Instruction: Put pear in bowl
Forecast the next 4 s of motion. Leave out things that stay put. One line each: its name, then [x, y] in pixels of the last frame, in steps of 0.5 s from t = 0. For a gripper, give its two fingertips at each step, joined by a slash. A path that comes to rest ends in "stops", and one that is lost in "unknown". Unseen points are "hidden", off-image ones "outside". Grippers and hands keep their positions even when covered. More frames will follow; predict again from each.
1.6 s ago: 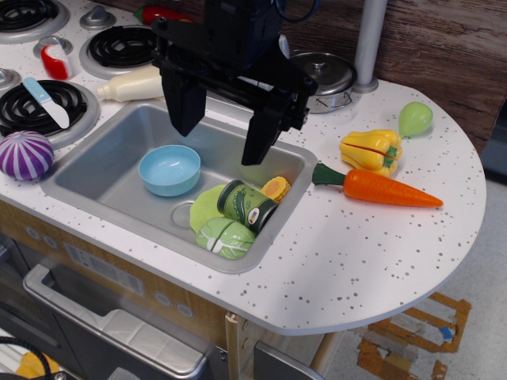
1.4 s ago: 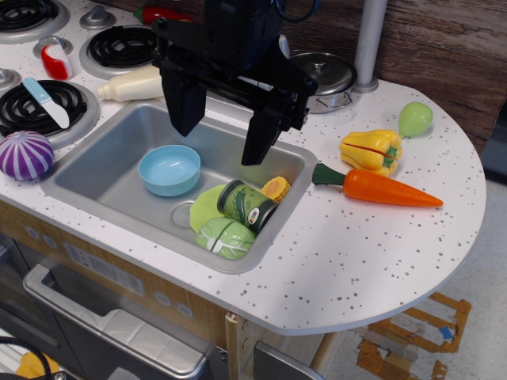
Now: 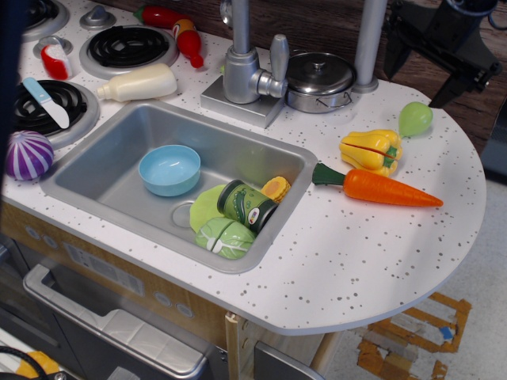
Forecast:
light green toy pear: [415, 120] [415, 120] [414, 120] [410, 120] [373, 90] [299, 35] [222, 84] [161, 133] [162, 165]
black robot gripper: [389, 78]/[433, 107] [396, 90]/[437, 116] [393, 107]/[431, 131] [385, 121]/[420, 142] [352, 93]/[383, 112] [278, 38]/[309, 58] [202, 86]/[235, 105] [141, 124]/[176, 143] [137, 123]/[176, 145]

